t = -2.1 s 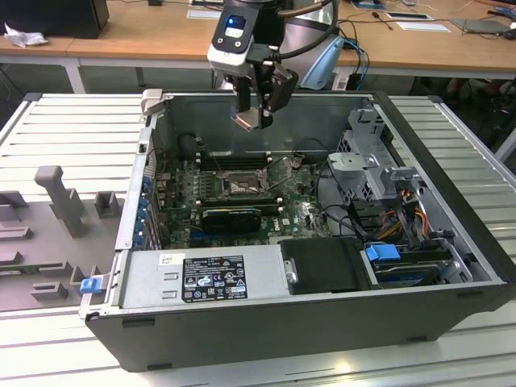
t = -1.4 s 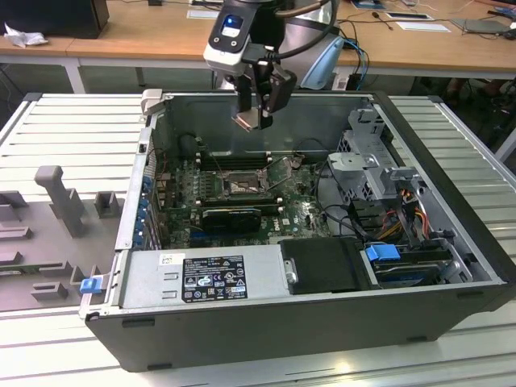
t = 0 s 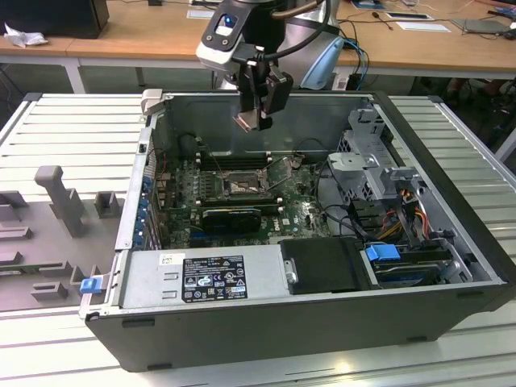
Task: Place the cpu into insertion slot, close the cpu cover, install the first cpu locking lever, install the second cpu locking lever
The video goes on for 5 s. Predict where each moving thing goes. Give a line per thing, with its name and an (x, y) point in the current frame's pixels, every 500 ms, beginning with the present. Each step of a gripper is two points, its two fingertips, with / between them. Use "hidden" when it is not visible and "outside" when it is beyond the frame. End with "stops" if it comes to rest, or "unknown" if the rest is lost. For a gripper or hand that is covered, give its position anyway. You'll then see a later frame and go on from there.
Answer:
silver cpu chip: (253, 119) (254, 119) (254, 119) (254, 119) (255, 120) (255, 121) (255, 121) (256, 122) (256, 124) (255, 127) (255, 129)
gripper: (263, 129)/(249, 114) (263, 130)/(249, 114) (262, 130)/(250, 115) (262, 130)/(251, 115) (262, 131)/(251, 115) (262, 131)/(252, 115) (261, 132)/(253, 116) (261, 133)/(254, 116) (260, 135)/(254, 118) (260, 138)/(254, 121) (260, 140)/(253, 123)

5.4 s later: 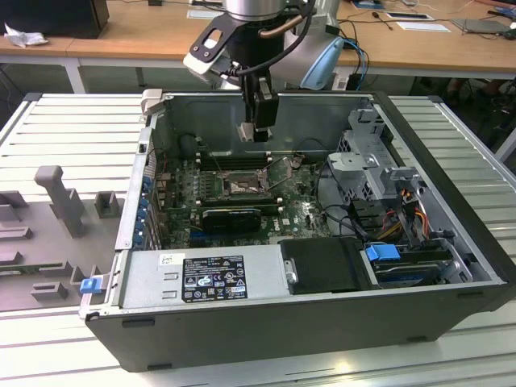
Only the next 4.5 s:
silver cpu chip: (255, 131) (255, 133) (254, 135) (254, 137) (254, 139) (254, 140) (254, 141) stops
gripper: (260, 142)/(253, 125) (259, 144)/(254, 127) (258, 146)/(254, 129) (258, 148)/(254, 131) (258, 150)/(254, 133) (258, 151)/(254, 134) (258, 152)/(254, 135) (258, 153)/(254, 136) stops

